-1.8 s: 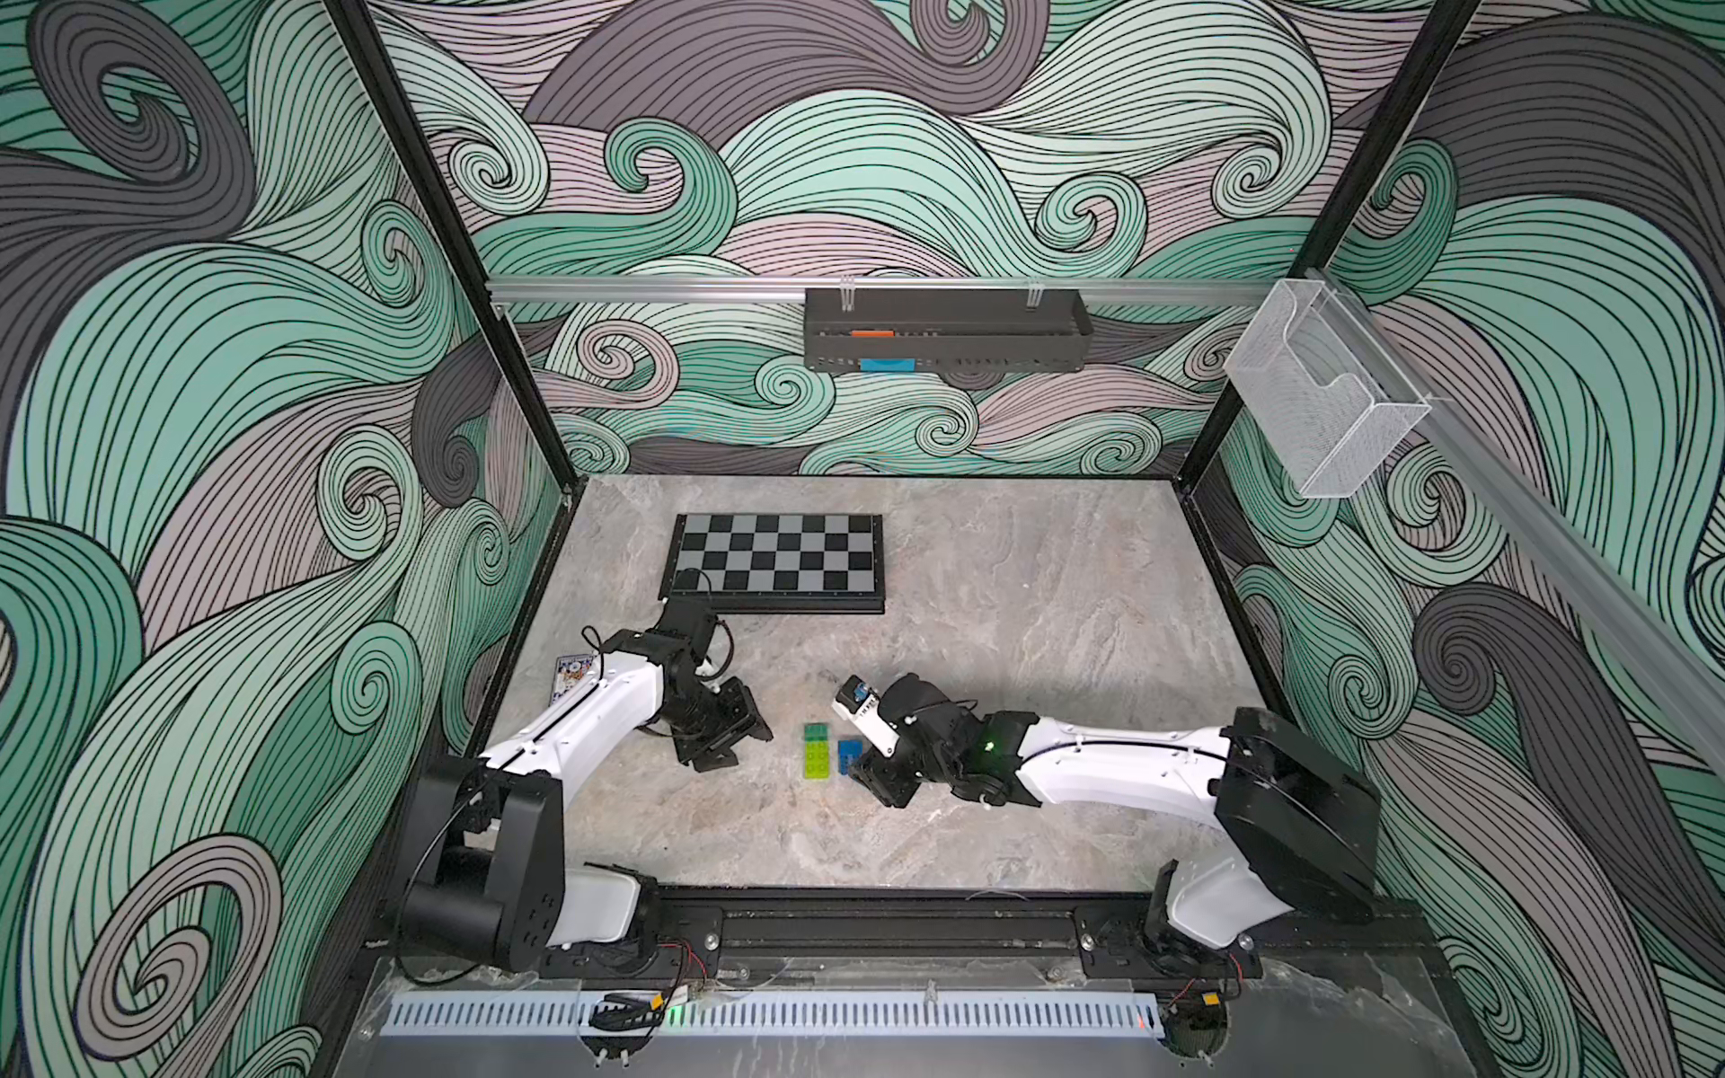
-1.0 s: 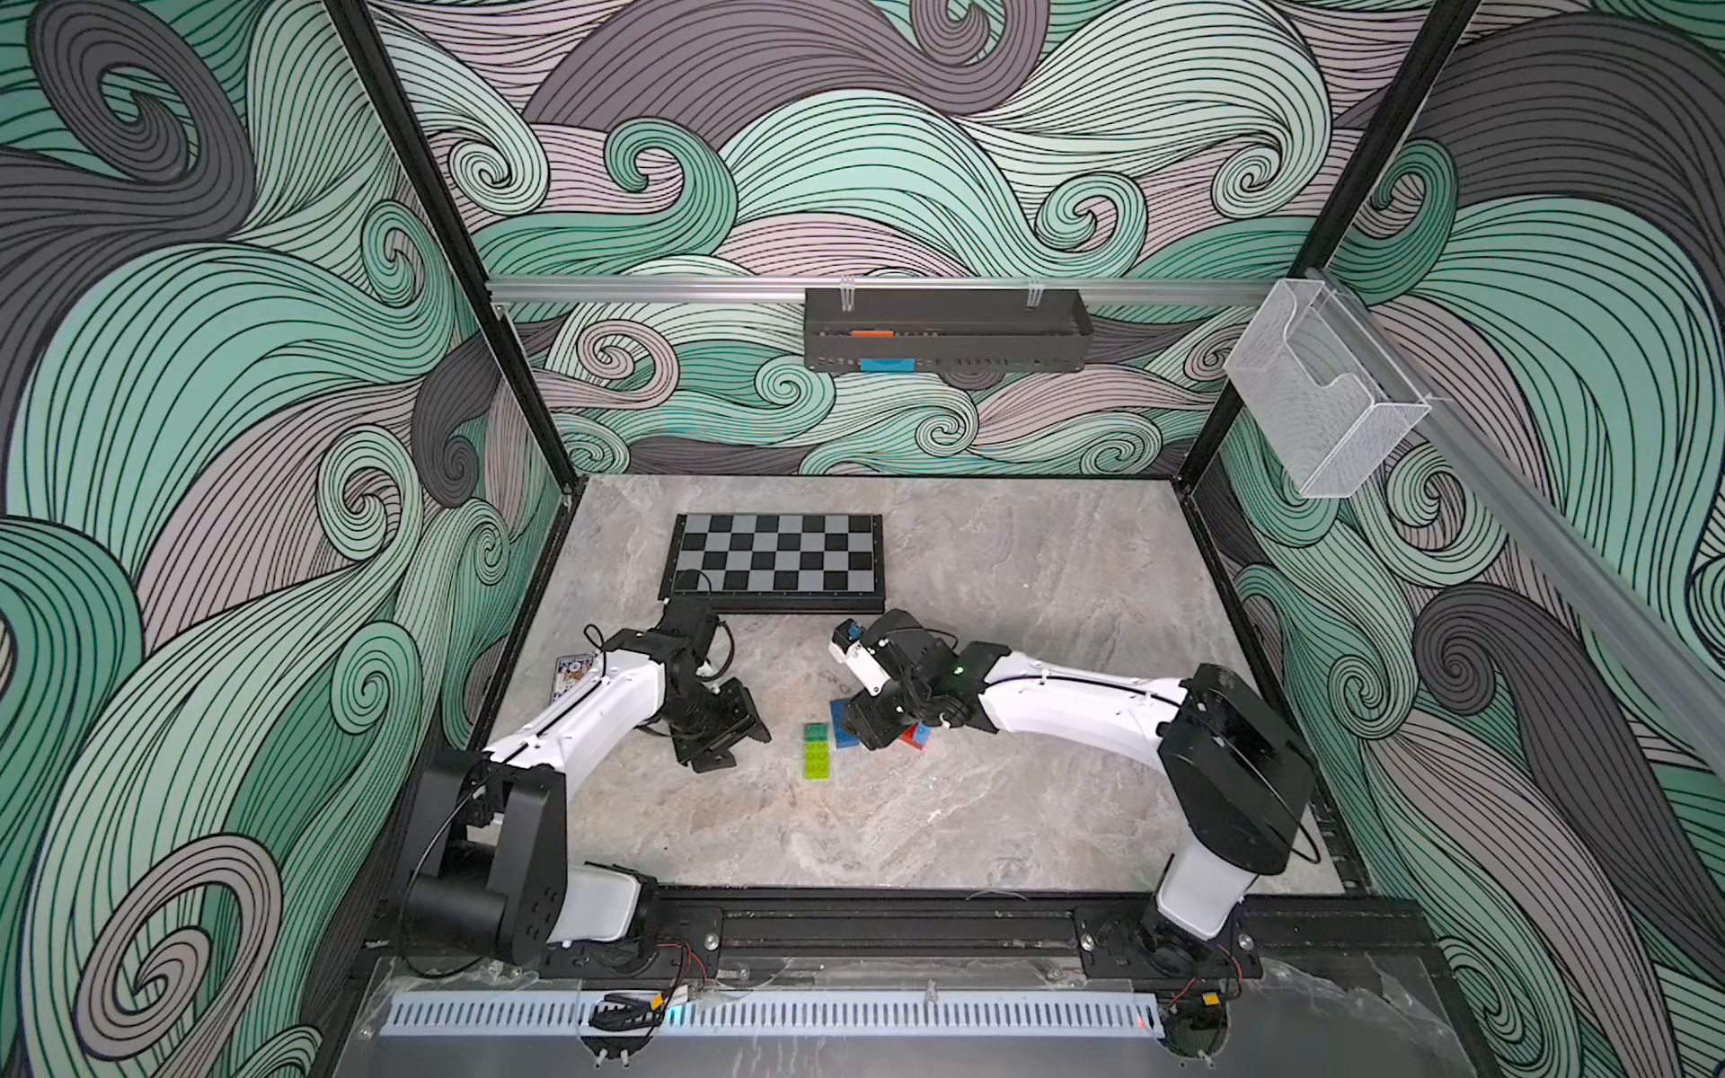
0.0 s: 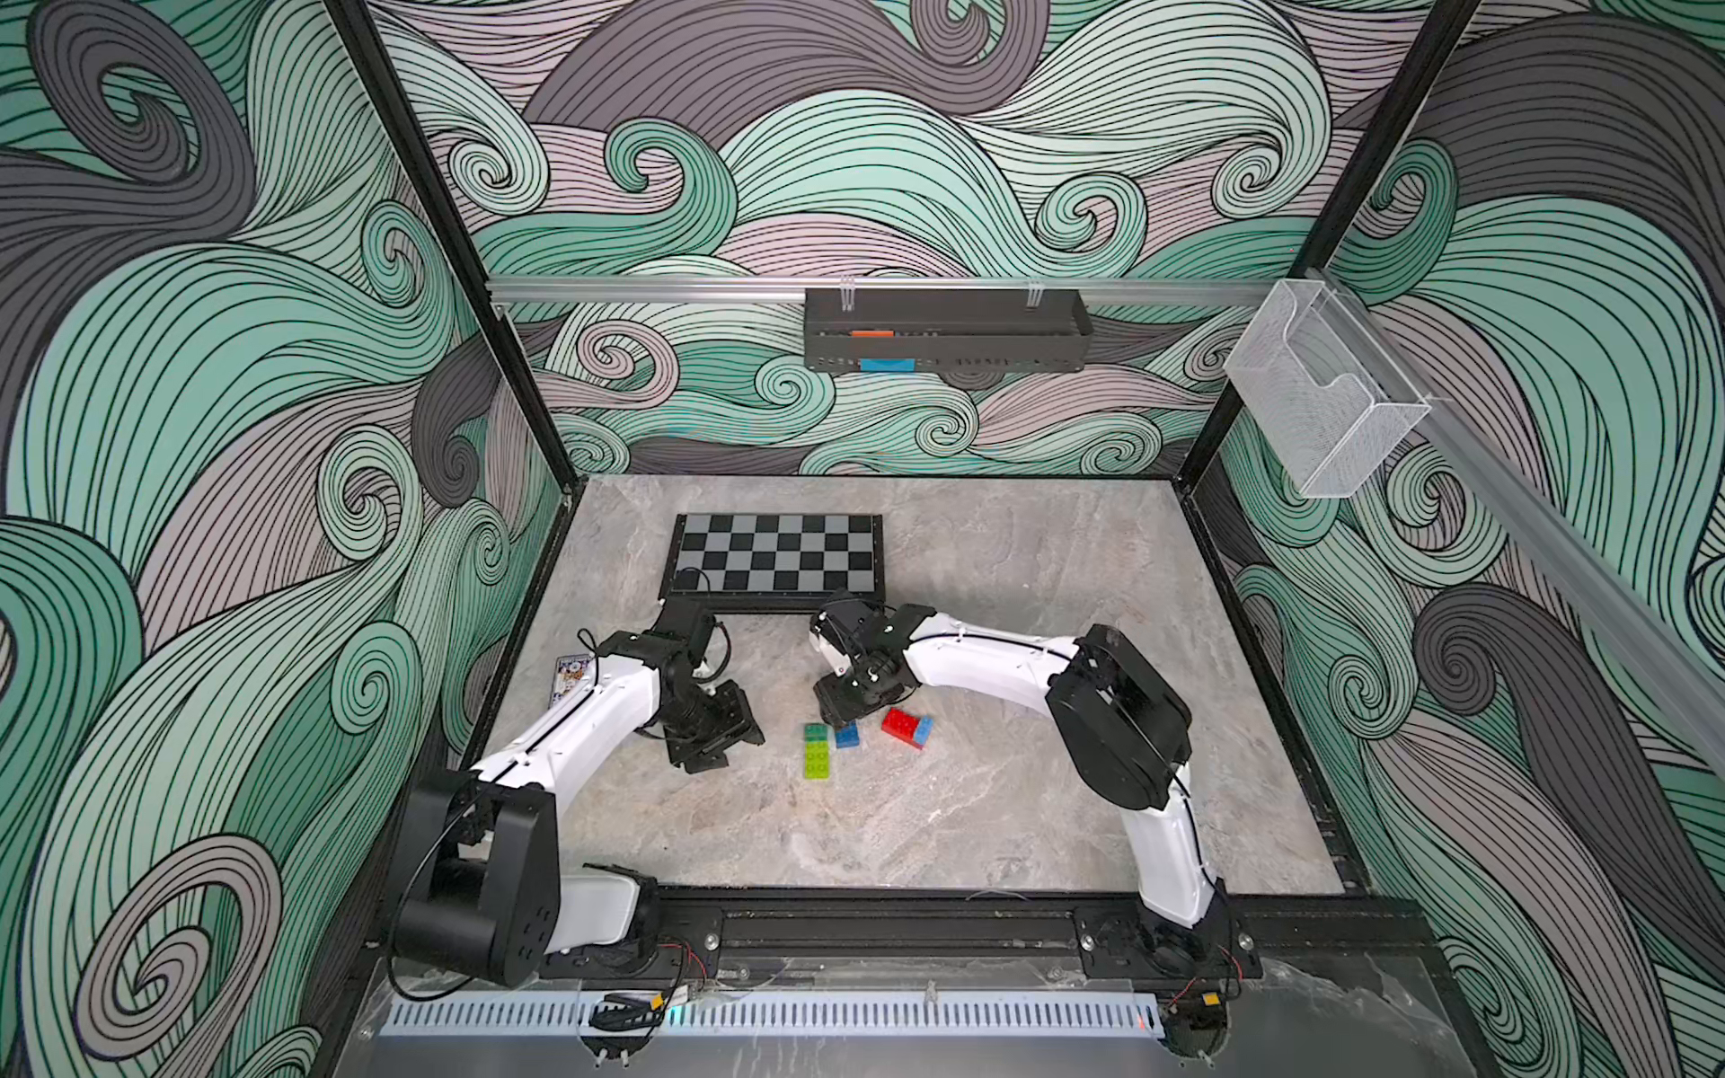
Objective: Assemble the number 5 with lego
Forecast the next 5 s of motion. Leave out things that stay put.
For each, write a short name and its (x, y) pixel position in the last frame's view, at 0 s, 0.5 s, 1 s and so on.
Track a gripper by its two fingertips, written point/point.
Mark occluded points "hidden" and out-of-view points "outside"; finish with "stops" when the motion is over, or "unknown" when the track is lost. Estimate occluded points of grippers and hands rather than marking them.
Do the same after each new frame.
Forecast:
blue lego brick: (844, 728) (854, 718) (865, 709) (895, 736) (873, 720) (825, 725) stops
robot's left gripper: (728, 761)/(762, 741) (735, 770)/(768, 752) (767, 802)/(792, 794) (811, 775)/(835, 772) (802, 759)/(827, 757) (731, 758)/(761, 743) stops
robot's right gripper: (825, 717)/(858, 700) (837, 718)/(856, 708) (851, 696)/(870, 684) (881, 724)/(899, 712) (858, 712)/(874, 699) (815, 724)/(825, 705) (811, 729)/(819, 709) stops

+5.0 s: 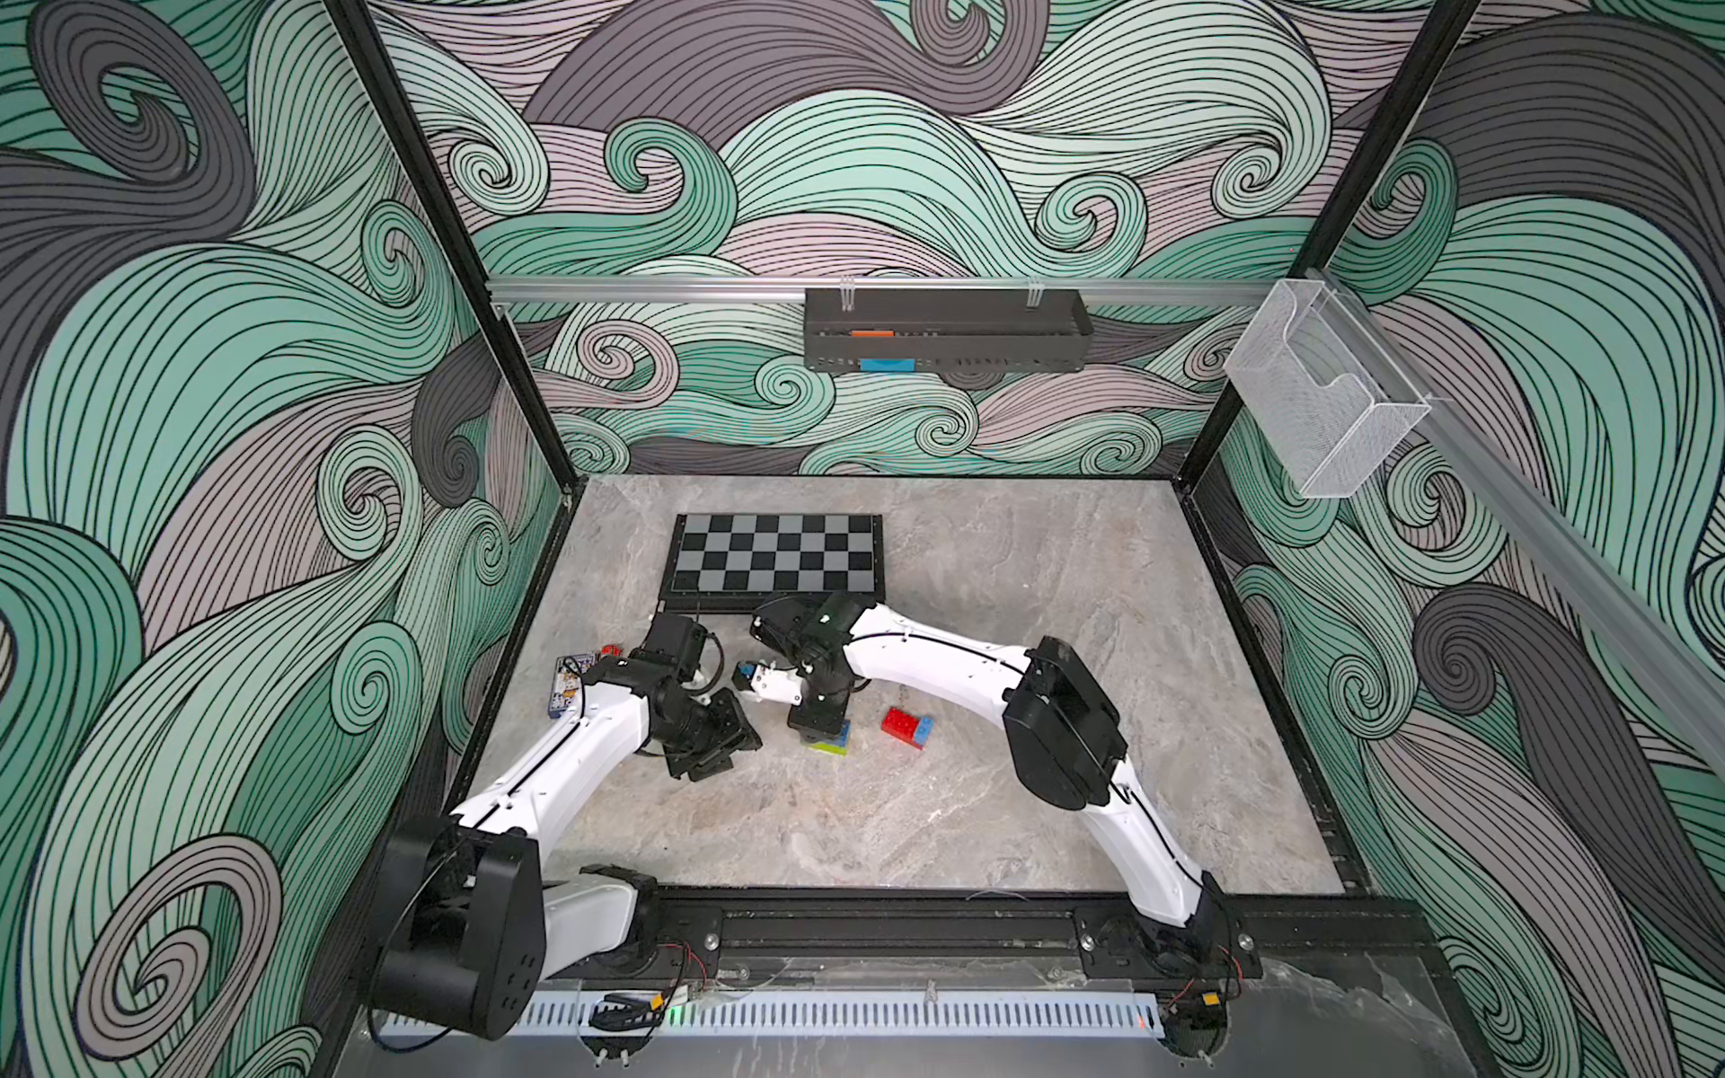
blue lego brick: (825, 728) (825, 728) (822, 730) (822, 730) (818, 730) (815, 732) (813, 733) (812, 733) (839, 721) (875, 707) (905, 696)
lime and green lego piece: (825, 738) (825, 738) (825, 741) (825, 741) (821, 741) (818, 743) (816, 744) (814, 744) (841, 734) (876, 721) (905, 712)
robot's left gripper: (732, 763)/(759, 744) (732, 765)/(759, 745) (732, 766)/(759, 747) (732, 767)/(759, 748) (732, 769)/(759, 750) (732, 769)/(759, 750) (732, 770)/(759, 750) (732, 770)/(759, 751) (733, 770)/(760, 751) (768, 765)/(797, 752) (776, 764)/(805, 754)
robot's right gripper: (813, 739)/(819, 718) (814, 755)/(827, 715) (843, 767)/(860, 728) (839, 759)/(853, 729) (837, 759)/(847, 739) (832, 766)/(845, 736) (828, 767)/(841, 738) (825, 763)/(837, 738) (833, 754)/(843, 733) (908, 719)/(921, 701) (912, 722)/(924, 704)

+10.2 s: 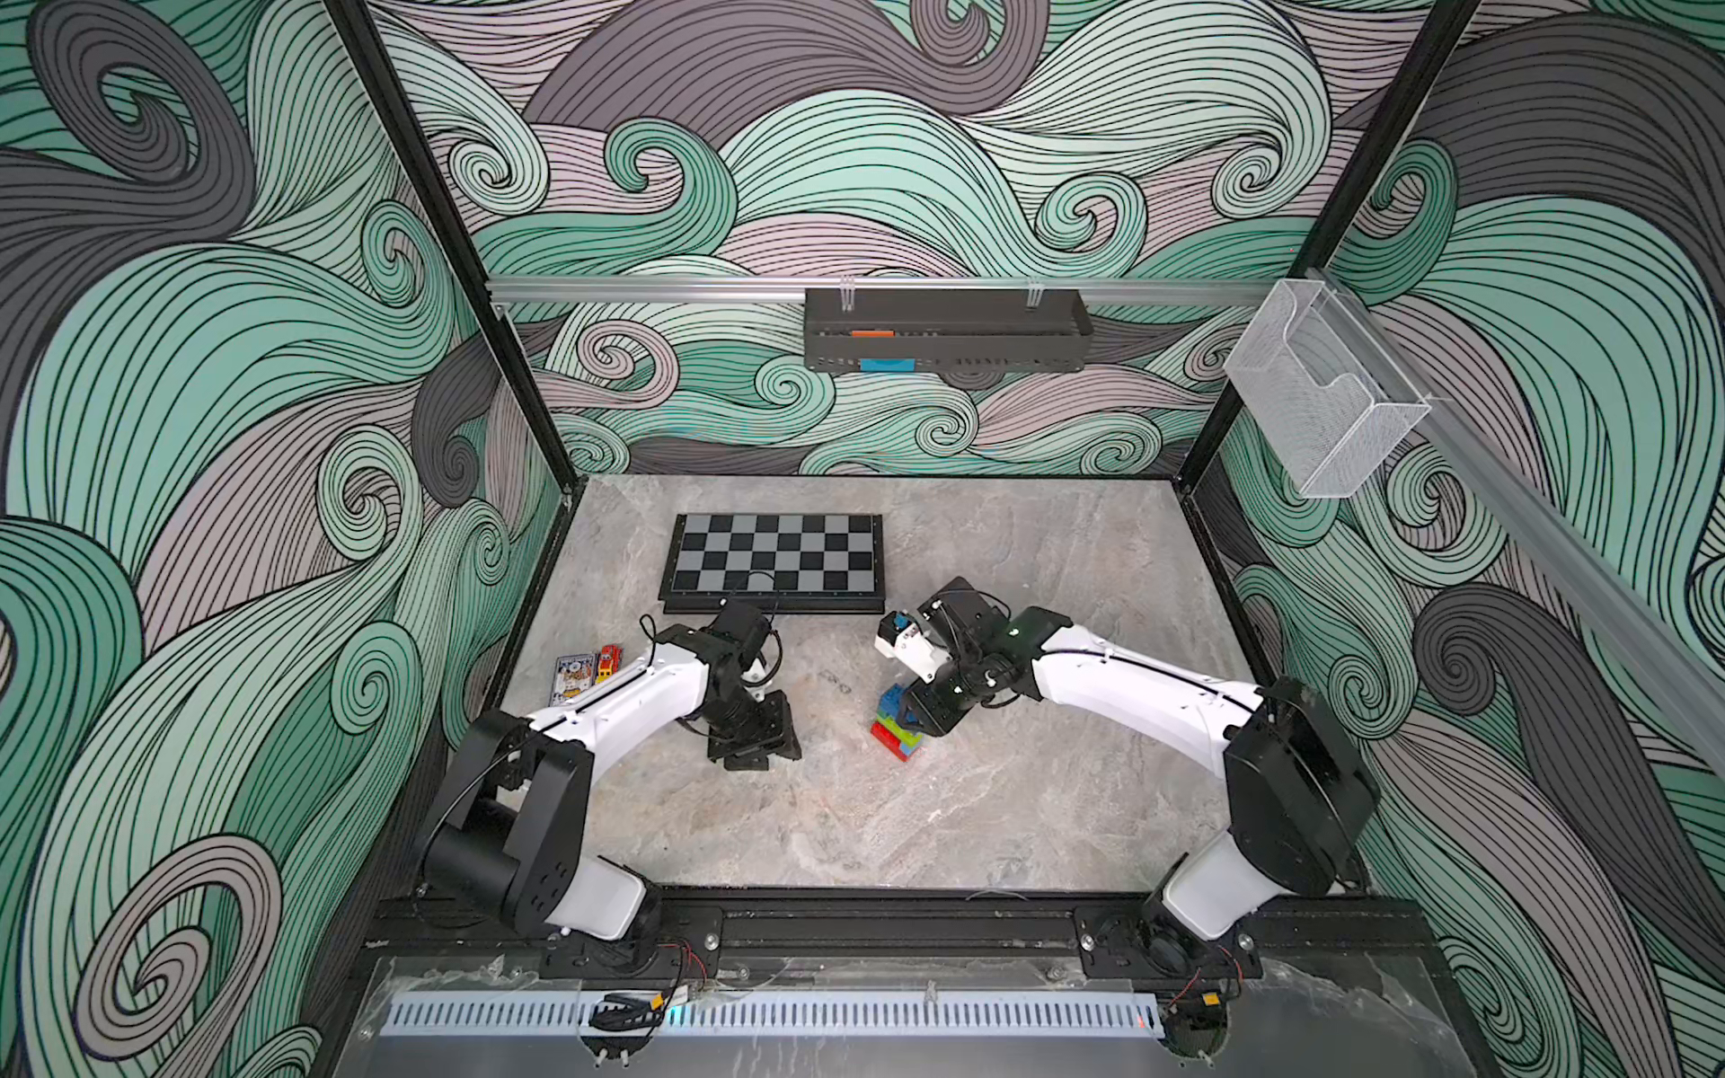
robot's left gripper: (769, 765)/(798, 756) (765, 764)/(794, 754) (764, 763)/(794, 753) (764, 764)/(794, 754) (760, 748)/(793, 737) (786, 735)/(819, 726) (810, 737)/(843, 733) (832, 767)/(866, 769) (718, 662)/(783, 651) (607, 649)/(669, 632) (626, 631)/(688, 622)
robot's right gripper: (902, 722)/(916, 708) (880, 721)/(894, 715) (884, 726)/(897, 724) (892, 709)/(912, 708) (918, 678)/(943, 675) (948, 719)/(973, 711) (955, 726)/(979, 717) (954, 727)/(979, 719) (998, 627)/(1054, 627) (1068, 629)/(1132, 634) (1043, 629)/(1108, 621)

